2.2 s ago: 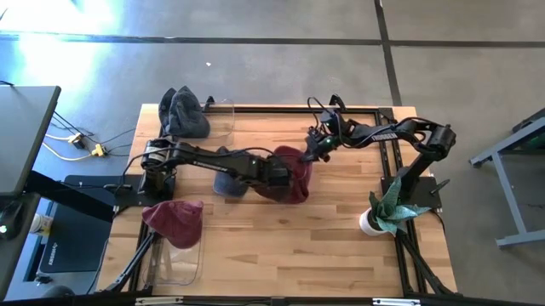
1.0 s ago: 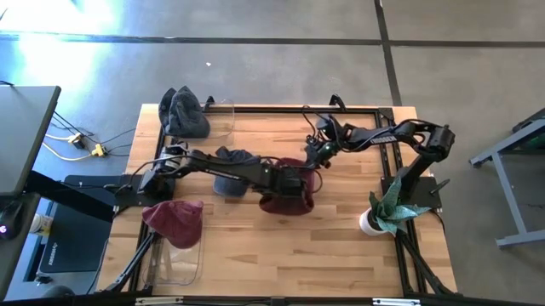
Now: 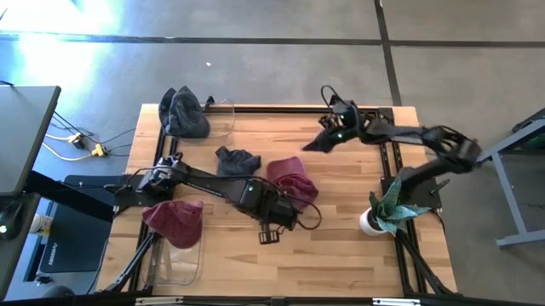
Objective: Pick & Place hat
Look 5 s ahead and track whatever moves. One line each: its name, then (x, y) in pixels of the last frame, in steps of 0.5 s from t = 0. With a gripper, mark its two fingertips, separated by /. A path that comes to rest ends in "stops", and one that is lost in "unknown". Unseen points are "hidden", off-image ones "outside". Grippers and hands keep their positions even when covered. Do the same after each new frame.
maroon baseball cap: (291, 184) (290, 185) (289, 188) (288, 192) (288, 196) (302, 219) (321, 226) (329, 222) (333, 229) (319, 229) (254, 250)
robot's left gripper: (272, 213)/(272, 213) (275, 233)/(275, 233) (283, 266)/(283, 266) (293, 261)/(293, 261) (295, 253)/(295, 253) (294, 258)/(293, 261) (301, 225)/(304, 241) (314, 202)/(320, 218) (317, 209)/(320, 223) (314, 238)/(314, 239) (252, 260)/(252, 260)
robot's right gripper: (302, 150)/(303, 149) (311, 195)/(310, 189) (313, 220)/(310, 214) (313, 212)/(306, 200) (304, 208)/(304, 207) (316, 224)/(316, 224) (332, 223)/(332, 223) (329, 215)/(329, 215) (330, 223)/(330, 223) (330, 222)/(330, 220) (324, 212)/(322, 203)

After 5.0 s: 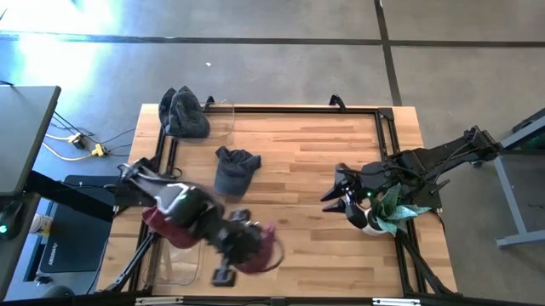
maroon baseball cap: (254, 250) (203, 266) (186, 259) (177, 246) (180, 240) stops
robot's left gripper: (252, 260)/(252, 260) (192, 272)/(192, 272) (166, 271)/(166, 271) (168, 256)/(168, 256) (180, 232)/(180, 232) (171, 224)/(173, 231) (182, 247)/(183, 247) (180, 232)/(180, 232) (165, 245)/(165, 245) (177, 250)/(177, 250) (171, 248)/(171, 248)
robot's right gripper: (324, 212)/(322, 203) (319, 200)/(319, 192) (309, 198)/(311, 190) (297, 214)/(298, 207) (293, 218)/(294, 211) (294, 219)/(295, 212) (293, 216)/(294, 208) (293, 215)/(294, 208) stops

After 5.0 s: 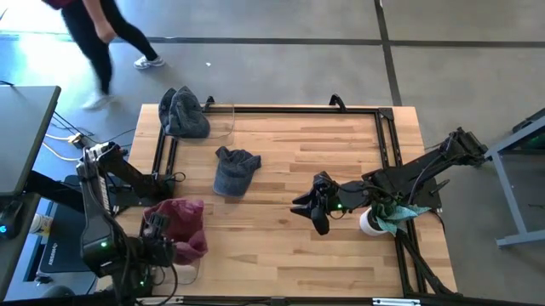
dark blue baseball cap: (235, 172) (235, 172) (235, 172) (235, 172) (235, 172) (235, 172) (235, 172) (235, 172) (240, 179) (253, 198) (261, 209)
robot's left gripper: (171, 248)/(171, 248) (165, 244)/(163, 252) (155, 254)/(155, 255) (174, 269)/(174, 269) (173, 245)/(173, 245) (177, 252)/(177, 252) (209, 252)/(209, 252) (222, 242)/(222, 242) (226, 237)/(226, 237) (218, 222)/(218, 222) (214, 223)/(214, 223)
robot's right gripper: (292, 211)/(293, 204) (292, 211)/(293, 204) (292, 211)/(293, 204) (292, 210)/(293, 203) (292, 212)/(293, 205) (292, 217)/(293, 210) (269, 196)/(271, 188) (248, 167)/(252, 155) (245, 170)/(246, 164) (269, 194)/(269, 194) (264, 188)/(266, 178)

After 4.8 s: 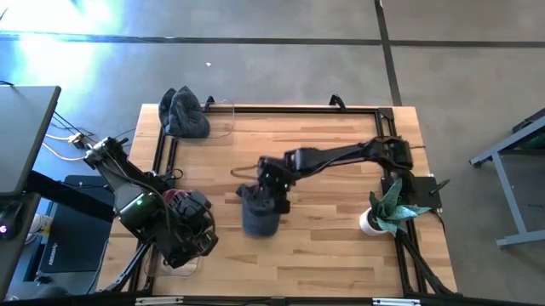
dark blue baseball cap: (261, 209) (261, 209) (262, 199) (270, 203) (282, 221) (287, 215) (290, 194) (292, 173) (281, 183) (261, 216) (261, 216)
robot's left gripper: (214, 222)/(214, 222) (210, 231)/(210, 231) (219, 230)/(219, 230) (224, 216)/(224, 216) (224, 217)/(224, 217) (223, 219)/(223, 219) (225, 216)/(225, 216) (224, 214)/(224, 214) (218, 228)/(218, 228) (209, 238)/(209, 238) (208, 236)/(208, 236)
robot's right gripper: (271, 199)/(271, 194) (260, 193)/(262, 181) (263, 189)/(263, 188) (271, 141)/(271, 140) (281, 178)/(281, 177) (280, 202)/(280, 201) (283, 166)/(283, 165) (310, 140)/(311, 139) (278, 212)/(279, 208) (259, 232)/(264, 223) (264, 189)/(271, 182)

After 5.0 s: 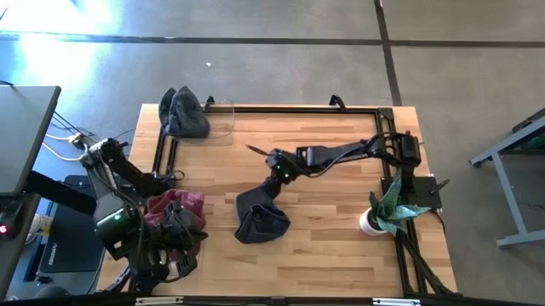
dark blue baseball cap: (261, 216) (261, 216) (261, 216) (261, 216) (259, 205) (251, 178) (269, 165) (268, 166) (268, 168) (271, 171) (274, 173)
robot's left gripper: (208, 236)/(208, 236) (212, 227)/(212, 227) (215, 215)/(215, 215) (216, 204)/(216, 204) (216, 207)/(216, 207) (215, 195)/(215, 195) (215, 179)/(215, 179) (232, 158)/(237, 165) (240, 145)/(251, 156) (252, 163)/(252, 163) (259, 149)/(259, 149)
robot's right gripper: (264, 189)/(271, 182) (268, 192)/(272, 188) (269, 163)/(269, 163) (269, 189)/(273, 184) (265, 195)/(271, 190) (262, 159)/(262, 158) (283, 143)/(283, 142) (278, 143)/(279, 142) (278, 143)/(279, 143) (277, 165)/(279, 161) (324, 194)/(324, 181)

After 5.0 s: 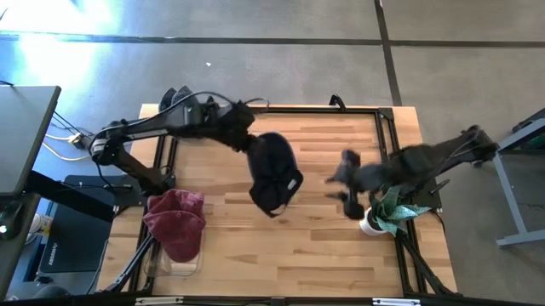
dark blue baseball cap: (274, 173) (281, 173) (278, 178) (285, 197) (291, 204) (296, 194) (296, 192) (296, 193) (306, 178) (309, 172) (310, 169)
robot's left gripper: (259, 149)/(259, 149) (265, 145)/(265, 145) (266, 164)/(266, 164) (276, 186)/(276, 186) (282, 175)/(282, 175) (287, 166)/(291, 167) (272, 154)/(276, 158) (229, 175)/(234, 182) (241, 182)/(247, 189) (248, 195)/(254, 202) (249, 192)/(255, 198)
robot's right gripper: (324, 194)/(324, 181) (303, 209)/(303, 208) (291, 182)/(291, 182) (299, 210)/(299, 207) (317, 212)/(318, 205) (319, 214)/(320, 205) (307, 226)/(305, 214) (296, 228)/(292, 220) (302, 177)/(302, 177) (304, 161)/(307, 156) (331, 165)/(334, 151)

